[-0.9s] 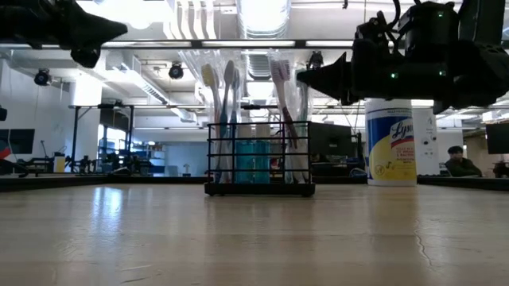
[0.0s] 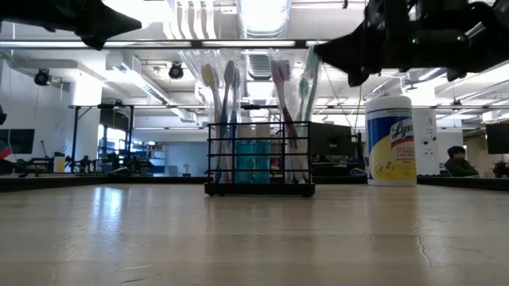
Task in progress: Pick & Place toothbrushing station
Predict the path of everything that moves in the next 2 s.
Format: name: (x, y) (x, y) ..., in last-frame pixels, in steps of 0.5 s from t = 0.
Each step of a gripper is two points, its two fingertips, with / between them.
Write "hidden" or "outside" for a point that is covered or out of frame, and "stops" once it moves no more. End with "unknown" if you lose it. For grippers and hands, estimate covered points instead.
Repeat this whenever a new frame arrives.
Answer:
green toothbrush in clear wrapper: (305, 106) (302, 120) stops
robot's left gripper: (144, 31)/(144, 31) (147, 35)/(147, 34) (139, 16)/(139, 16) (148, 31)/(148, 31) (134, 63)/(134, 63)
robot's right gripper: (314, 49)/(313, 53) (288, 89)/(288, 98) (329, 36)/(324, 52) (364, 29)/(364, 30) (377, 61)/(377, 61)

